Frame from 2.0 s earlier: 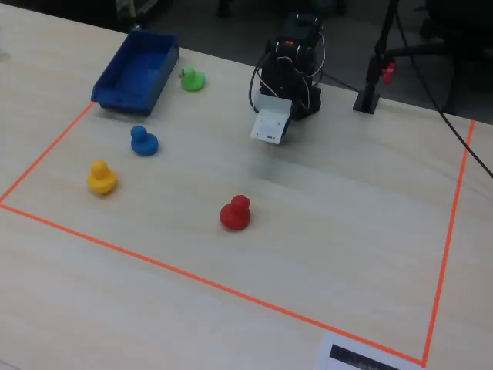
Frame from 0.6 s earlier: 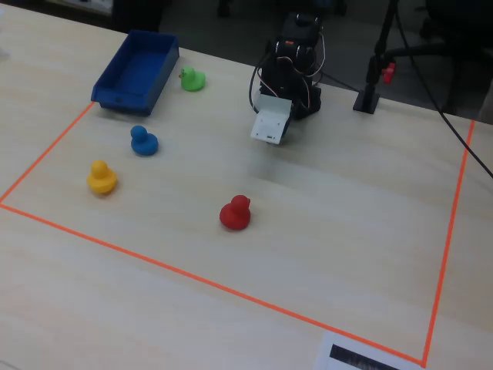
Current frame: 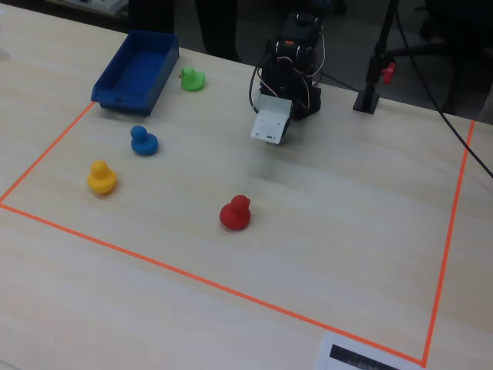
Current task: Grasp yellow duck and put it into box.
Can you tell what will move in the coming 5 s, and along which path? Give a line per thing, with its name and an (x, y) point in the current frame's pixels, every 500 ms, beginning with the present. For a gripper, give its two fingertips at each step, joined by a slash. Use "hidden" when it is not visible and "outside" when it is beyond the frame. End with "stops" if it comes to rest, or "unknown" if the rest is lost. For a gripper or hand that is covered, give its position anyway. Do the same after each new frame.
yellow rubber duck: (102, 178) (102, 178) (102, 178) (102, 178) (102, 178) (102, 178) (102, 178) (102, 178) (103, 173) (102, 163) (101, 122)
gripper: (271, 144)/(271, 144) (270, 145)/(273, 145) (260, 150)/(260, 150) (200, 129)/(200, 129) (117, 128)/(119, 132) (96, 148)/(98, 158) (90, 157)/(91, 171) (86, 167)/(87, 182) (81, 176)/(82, 186) (79, 171)/(79, 172) (71, 132)/(71, 133)

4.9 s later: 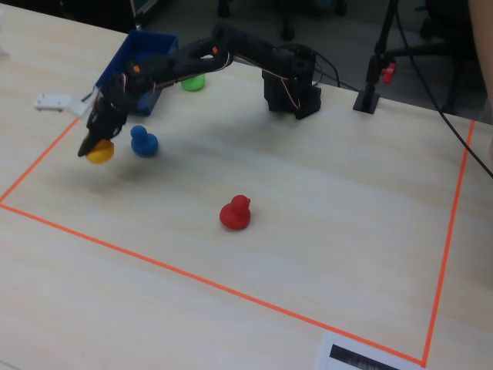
yellow rubber duck: (99, 149) (106, 46) (114, 47) (122, 48) (130, 49) (135, 71) (136, 76) stops
gripper: (78, 155)/(78, 156) (95, 49)/(94, 50) (143, 36)/(142, 37) (126, 44)/(125, 44) (124, 52)/(122, 52) (122, 54)/(108, 59) (101, 49)/(101, 49) (253, 108)/(253, 108) (269, 142)/(269, 142) stops

